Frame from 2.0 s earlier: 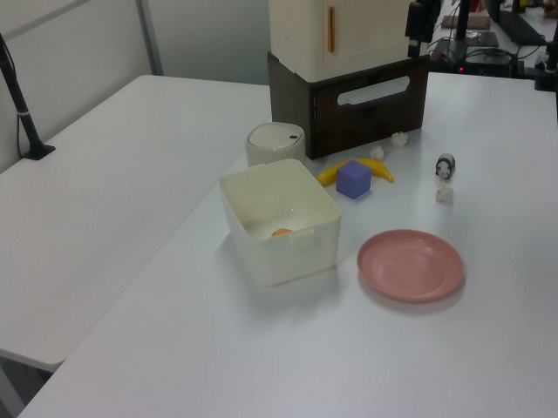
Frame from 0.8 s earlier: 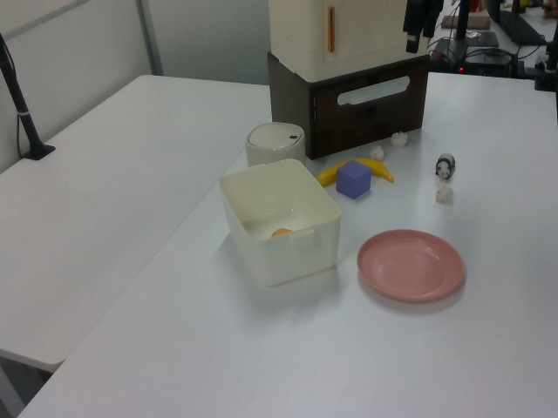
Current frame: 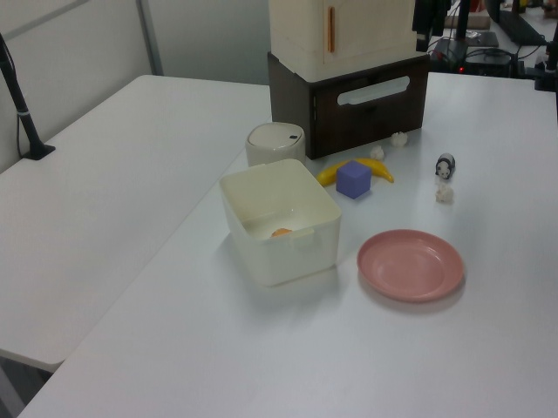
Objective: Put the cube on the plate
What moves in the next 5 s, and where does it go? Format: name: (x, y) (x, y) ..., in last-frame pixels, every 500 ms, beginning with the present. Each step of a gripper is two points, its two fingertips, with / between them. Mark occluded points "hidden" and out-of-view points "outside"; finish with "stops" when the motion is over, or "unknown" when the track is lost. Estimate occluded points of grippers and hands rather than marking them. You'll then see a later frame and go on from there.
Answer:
gripper: (436, 35)/(421, 50) (437, 35)/(422, 50) (435, 38)/(422, 52) (429, 52)/(419, 64) (399, 84)/(399, 84) (384, 110)/(370, 124) (376, 136)/(353, 156) (367, 160)/(341, 178) (371, 159)/(345, 178) (375, 170)/(351, 190) (370, 176)/(356, 189)

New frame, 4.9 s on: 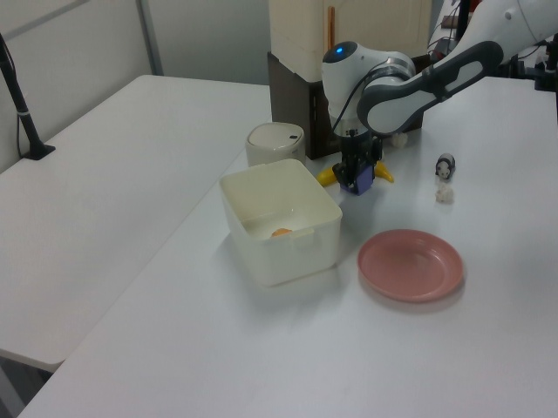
purple cube: (357, 177) (359, 163) (379, 173) (402, 192) (425, 228) (436, 257) (423, 252) stops
gripper: (371, 177)/(356, 190) (370, 163)/(355, 176) (393, 165)/(382, 182) (418, 188)/(412, 209) (427, 195)/(422, 219) (427, 187)/(420, 224) (425, 180)/(416, 216) (423, 105)/(406, 132) (433, 43)/(414, 60) (434, 31)/(415, 45) (433, 25)/(414, 38)

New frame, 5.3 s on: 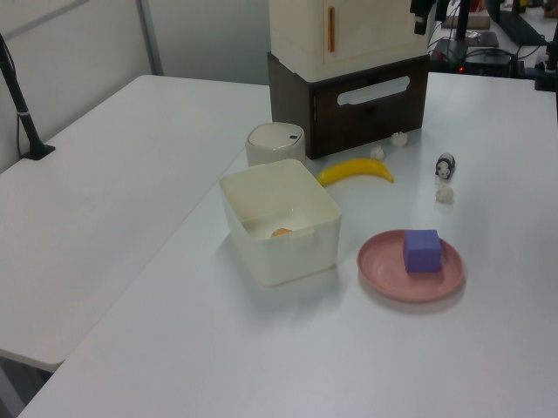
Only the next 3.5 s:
gripper: (439, 20)/(420, 33) (441, 17)/(424, 30) (449, 14)/(427, 25) (450, 14)/(427, 25) (450, 15)/(430, 26) (455, 11)/(437, 24) (450, 9)/(434, 21) (447, 10)/(432, 23)

